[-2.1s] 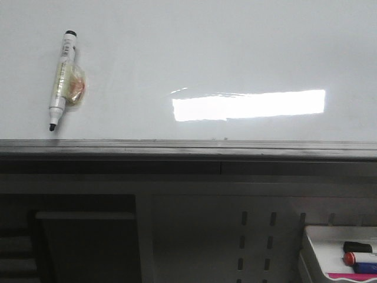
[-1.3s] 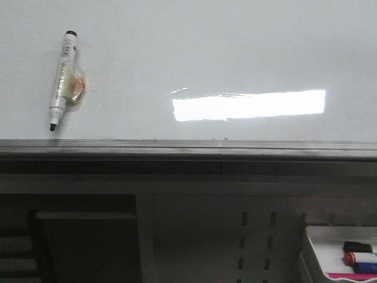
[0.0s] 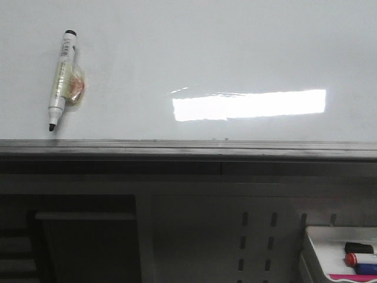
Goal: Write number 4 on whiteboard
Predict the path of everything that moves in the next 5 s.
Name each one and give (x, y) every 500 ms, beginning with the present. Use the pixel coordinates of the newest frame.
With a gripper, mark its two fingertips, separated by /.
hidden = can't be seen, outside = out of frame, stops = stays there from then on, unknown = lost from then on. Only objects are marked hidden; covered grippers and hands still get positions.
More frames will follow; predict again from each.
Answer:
white marker with taped red magnet: (65, 81) (65, 81) (65, 81) (65, 81) (65, 81) (77, 79) (95, 58) (113, 37) (111, 35) (125, 38) (150, 24)
left gripper: outside outside outside (1, 54)/(34, 82) (58, 65)/(90, 101) (50, 84)/(77, 100) (67, 69)/(85, 90) (84, 54)/(94, 79) (83, 50)/(94, 77) (69, 37)/(89, 78) (26, 15)/(61, 58)
right gripper: outside outside outside outside outside outside outside outside (123, 11)/(151, 13) (135, 14)/(161, 16) outside

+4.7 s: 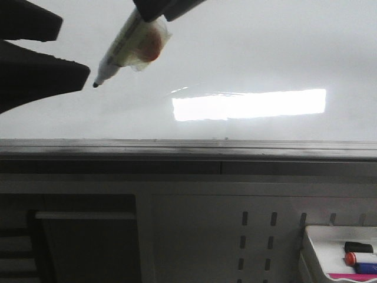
white marker with taped red magnet: (135, 40) (160, 13) (179, 32) (182, 53) (164, 77) (131, 76) (89, 63) (71, 62) (70, 67) (69, 71) (69, 71)
left gripper: (60, 28)/(87, 78) (3, 6)/(44, 44) (3, 7)/(44, 45) (11, 15)/(51, 54) (34, 33)/(69, 77) (80, 63)/(102, 94) (81, 79)/(97, 94) (53, 66)/(71, 70) (33, 43)/(53, 39) (18, 25)/(38, 14) outside
right gripper: (144, 16)/(168, 18) outside outside (188, 34)/(207, 35) (169, 57)/(189, 55) (133, 54)/(156, 53) (102, 40)/(156, 34) outside outside outside outside

